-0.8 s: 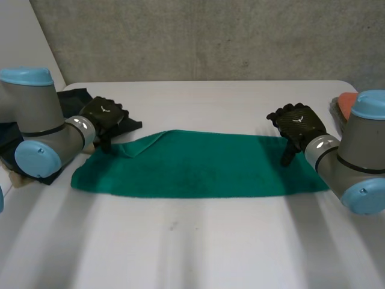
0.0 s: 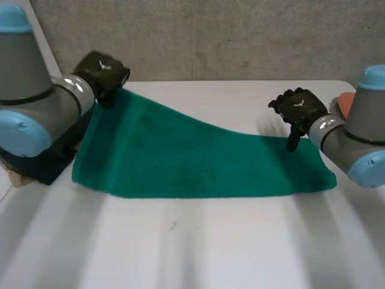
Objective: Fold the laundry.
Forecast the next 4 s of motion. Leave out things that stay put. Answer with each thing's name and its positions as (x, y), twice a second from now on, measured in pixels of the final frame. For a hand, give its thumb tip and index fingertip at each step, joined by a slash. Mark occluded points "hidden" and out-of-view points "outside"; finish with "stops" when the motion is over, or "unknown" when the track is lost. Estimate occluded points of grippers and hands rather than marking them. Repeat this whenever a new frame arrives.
green towel: (186, 155) (182, 140) (188, 38) (176, 83) (134, 83) (148, 83) (178, 89) (194, 55) (208, 11)
left robot hand: (108, 105)/(122, 87) (83, 81)/(95, 54) outside (85, 110)/(91, 98) (78, 27)/(87, 20) (54, 11)/(60, 4) (25, 16)/(26, 8) outside outside
right robot hand: (291, 149)/(269, 106) (276, 131)/(261, 108) outside (282, 154)/(271, 123) (242, 144)/(235, 101) (282, 110)/(277, 76) (345, 71)/(340, 53) outside outside

